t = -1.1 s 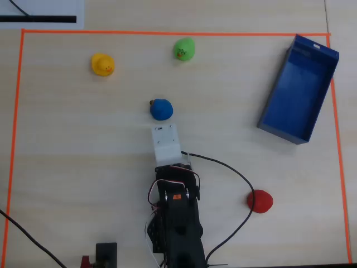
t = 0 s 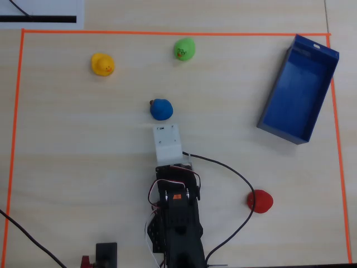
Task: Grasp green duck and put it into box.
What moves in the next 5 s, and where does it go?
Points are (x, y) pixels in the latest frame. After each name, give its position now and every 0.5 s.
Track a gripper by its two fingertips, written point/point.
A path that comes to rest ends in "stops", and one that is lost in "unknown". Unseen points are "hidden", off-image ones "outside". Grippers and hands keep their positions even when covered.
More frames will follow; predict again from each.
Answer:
gripper: (173, 167)/(172, 167) (173, 167)/(172, 167) (173, 167)/(172, 167) (176, 159)/(176, 159) (190, 55)/(188, 55) (194, 44)/(167, 41) (199, 43)/(167, 40) (204, 47)/(173, 44) (198, 45)/(171, 44) (196, 45)/(190, 45) (216, 32)/(211, 31)

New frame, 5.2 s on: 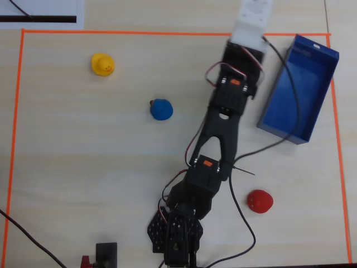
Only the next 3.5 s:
green duck: hidden hidden (307, 99) (306, 96) (304, 93) (297, 94) stops
gripper: (250, 38)/(245, 37) (326, 103)/(323, 100) (308, 98)/(305, 95) (304, 98)/(296, 92) (314, 78)/(298, 66) (198, 84)/(198, 84) (172, 145)/(172, 145) (169, 165)/(169, 165)

